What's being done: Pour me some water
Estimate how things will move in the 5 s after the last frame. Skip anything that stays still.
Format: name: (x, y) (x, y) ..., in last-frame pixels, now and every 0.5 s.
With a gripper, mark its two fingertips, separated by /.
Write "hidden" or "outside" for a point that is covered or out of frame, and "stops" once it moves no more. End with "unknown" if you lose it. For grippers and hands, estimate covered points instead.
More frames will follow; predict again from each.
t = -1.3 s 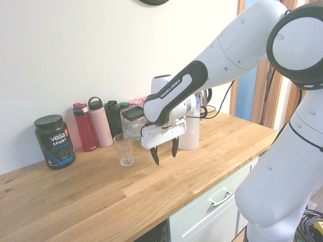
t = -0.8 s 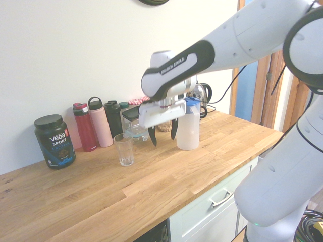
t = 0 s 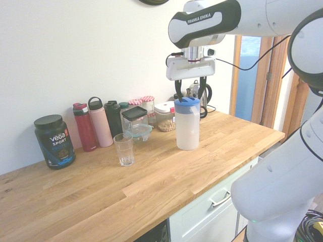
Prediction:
translucent pitcher with blue lid: (188, 124) (188, 124) (188, 124) (187, 124) (183, 124) (184, 120) (171, 112) (160, 113) (155, 124) (153, 127) (155, 129)
Franka two-finger gripper: (181, 102)/(199, 99) (184, 109)/(199, 106) (186, 116)/(199, 112) (189, 121)/(199, 117) (189, 122)/(195, 117) (191, 117)/(194, 115) (182, 107)/(185, 105) (173, 104)/(175, 103) (166, 112)/(167, 110) (160, 114)/(162, 112) (160, 116)/(161, 114)

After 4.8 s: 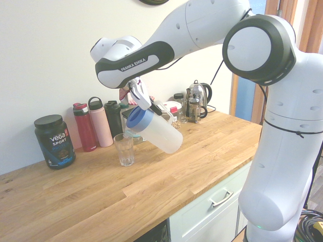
translucent pitcher with blue lid: (154, 129) (155, 129) (154, 129) (152, 124) (150, 119) (153, 116) (166, 117) (180, 117) (187, 119) (188, 122) (190, 125)
Franka two-finger gripper: (160, 115)/(161, 113) (159, 116)/(160, 114) (157, 116)/(159, 114) (158, 111)/(160, 109) (158, 107)/(160, 105) (162, 105)/(165, 103) (175, 110)/(177, 108) (187, 114)/(190, 112) (194, 118)/(197, 116) (196, 120)/(200, 118) (199, 123)/(202, 121)

